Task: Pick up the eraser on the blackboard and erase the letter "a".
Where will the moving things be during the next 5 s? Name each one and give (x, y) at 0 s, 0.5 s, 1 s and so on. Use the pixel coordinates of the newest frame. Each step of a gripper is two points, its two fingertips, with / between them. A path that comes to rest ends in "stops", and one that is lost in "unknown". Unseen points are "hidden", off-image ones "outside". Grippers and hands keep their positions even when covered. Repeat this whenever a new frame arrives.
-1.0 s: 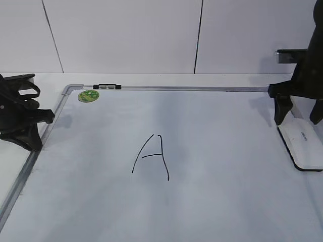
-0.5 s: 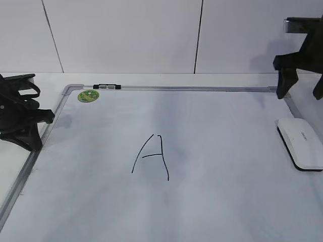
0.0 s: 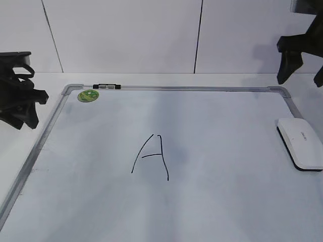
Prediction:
robot's left gripper: (59, 111)/(69, 111) (28, 51)/(55, 52) outside outside outside outside outside outside outside outside outside
robot's right gripper: (281, 83)/(315, 84) (288, 61)/outside (293, 16)/outside outside outside outside outside outside outside stops

